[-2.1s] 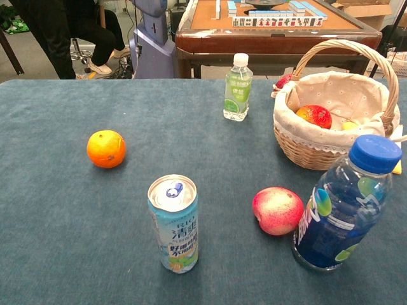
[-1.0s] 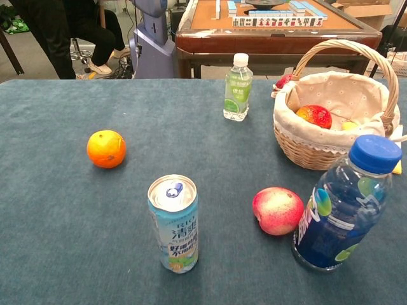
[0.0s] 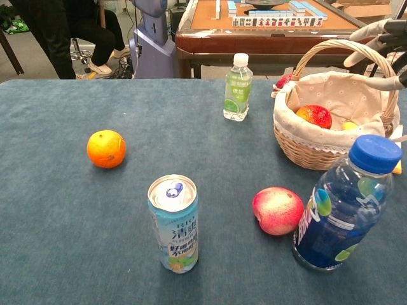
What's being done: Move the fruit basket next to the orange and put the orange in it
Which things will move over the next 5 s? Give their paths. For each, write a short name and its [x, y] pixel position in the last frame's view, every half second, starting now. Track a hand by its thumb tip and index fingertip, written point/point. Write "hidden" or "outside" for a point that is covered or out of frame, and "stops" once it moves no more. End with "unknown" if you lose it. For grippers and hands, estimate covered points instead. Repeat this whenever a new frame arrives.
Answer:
wicker basket with cloth lining: [336, 112] [336, 112] [332, 110] [315, 100] [268, 83] [225, 88] [198, 96] [182, 102] [176, 103] stops
red-yellow mango: [314, 119] [314, 119] [306, 117] [287, 109] [244, 93] [207, 99] [184, 106] [172, 111] stops
yellow banana: [348, 133] [348, 133] [346, 132] hidden [283, 104] [244, 108] [218, 113] hidden hidden hidden hidden
right robot hand: [367, 82]/[350, 38] [347, 81]/[338, 45] [342, 60]/[337, 45] [329, 28]/[324, 18] [277, 14]/[269, 10] [225, 22]/[220, 16] [196, 36]/[192, 28] [174, 56]/[178, 32] [188, 60]/[195, 15] [277, 44]/[289, 1] outside

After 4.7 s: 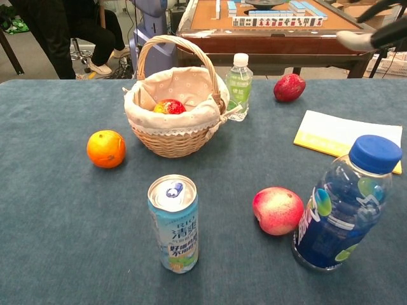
orange: [106, 149] [106, 149] [106, 149] [106, 149] [108, 148] [92, 141] [68, 93] [110, 74] [134, 75] [151, 105] [151, 105]
left robot hand: outside [0, 149]/[15, 88] [43, 158]/[65, 100] [79, 164]/[100, 117] [99, 164]/[108, 127] [86, 155]/[91, 123] [62, 110]/[64, 72] [104, 93]/[108, 52] [125, 92]/[132, 48] [84, 90]/[90, 27] outside

